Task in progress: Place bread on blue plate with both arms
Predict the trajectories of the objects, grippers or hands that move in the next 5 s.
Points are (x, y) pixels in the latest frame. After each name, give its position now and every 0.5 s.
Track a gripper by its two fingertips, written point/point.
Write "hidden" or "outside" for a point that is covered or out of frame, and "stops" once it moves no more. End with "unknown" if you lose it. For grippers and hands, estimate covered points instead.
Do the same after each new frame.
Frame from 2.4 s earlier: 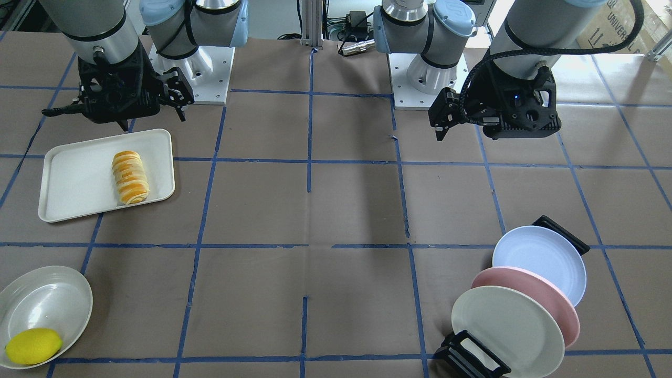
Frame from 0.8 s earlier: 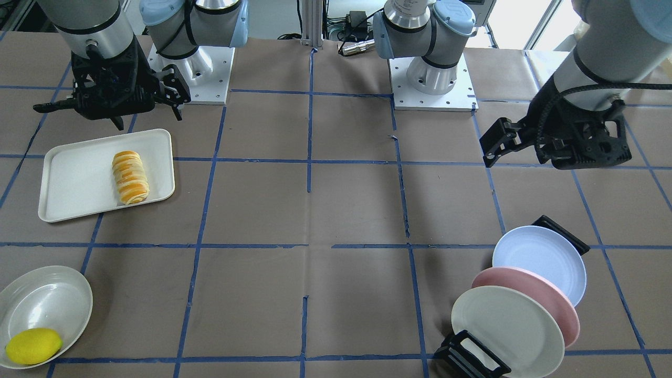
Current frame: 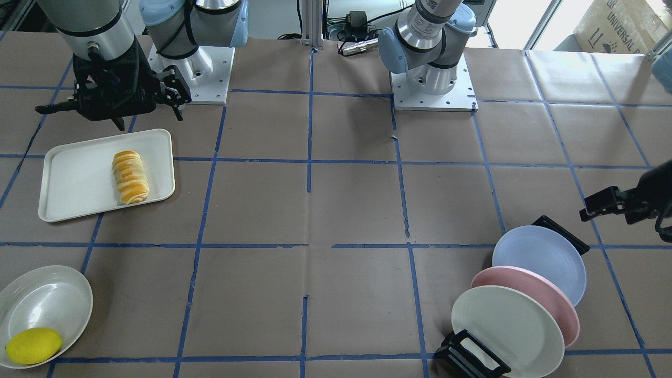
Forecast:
blue plate: (539, 267) (539, 267) (539, 267) (539, 267) (539, 267) (539, 267) (538, 266) (536, 262) (537, 255) (539, 248) (539, 238)
robot's left gripper: (625, 218)/(583, 215) (630, 271)/(590, 263) (614, 288)/(578, 280) (602, 292)/(569, 284) (599, 292)/(566, 285) (595, 292)/(563, 284) (587, 291)/(557, 283) (571, 284)/(549, 278) (567, 281)/(563, 280) (571, 272)/(570, 271) (578, 262)/(576, 261)

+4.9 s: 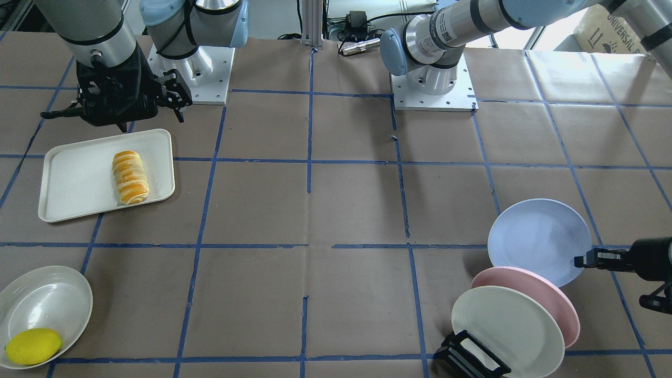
blue plate: (540, 243) (537, 222) (534, 201) (478, 176) (406, 171) (350, 189) (303, 215) (265, 230) (266, 228) stops
robot's left gripper: (577, 263)/(576, 262) (582, 251)/(580, 251) (577, 223)/(576, 222) (521, 192)/(519, 192) (448, 186)/(447, 186) (388, 211)/(386, 211) (336, 238)/(334, 238) (304, 248)/(302, 247) (303, 241)/(301, 241) (307, 240)/(305, 240) (326, 243)/(299, 240)
robot's right gripper: (180, 121)/(129, 129) (180, 121)/(129, 129) (180, 121)/(128, 129) (175, 123)/(123, 131) (161, 124)/(109, 131) (160, 125)/(108, 131) (160, 125)/(109, 131) (161, 125)/(109, 131) (161, 124)/(110, 131) (161, 125)/(109, 131) (161, 132)/(112, 141)

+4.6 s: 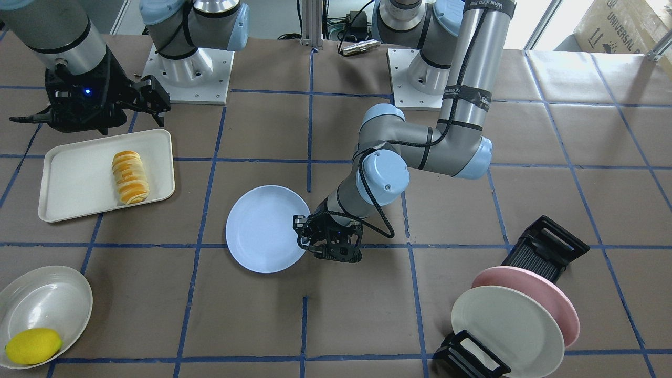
striped bread roll: (130, 177) (130, 177) (130, 177) (130, 177) (132, 177) (133, 174) (145, 168) (170, 161) (196, 155) (220, 161) (244, 192)
robot's left gripper: (307, 241)/(305, 240) (335, 243)/(305, 241) (423, 218)/(383, 217) (486, 161)/(441, 159) (499, 142)/(451, 139) (506, 143)/(457, 139) (509, 143)/(459, 139) (508, 143)/(458, 139) stops
robot's right gripper: (161, 125)/(110, 132) (155, 136)/(108, 146) (132, 158)/(90, 174) (135, 171)/(97, 187) (148, 170)/(115, 184) (143, 175)/(129, 180) (136, 165)/(133, 166) (141, 144)/(137, 145) (179, 135)/(175, 136) (231, 162)/(227, 163) (258, 205)/(254, 206)

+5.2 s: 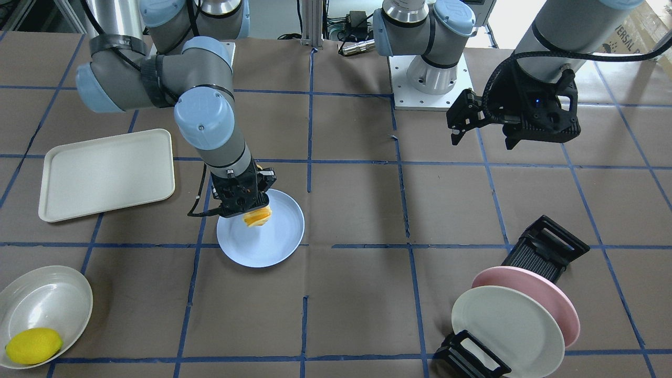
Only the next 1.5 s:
striped bread roll: (252, 202) (258, 208) (265, 214) (270, 219)
robot's right gripper: (261, 213)/(258, 215) (274, 219)/(248, 227) (262, 220)/(223, 233) (181, 188)/(137, 200)

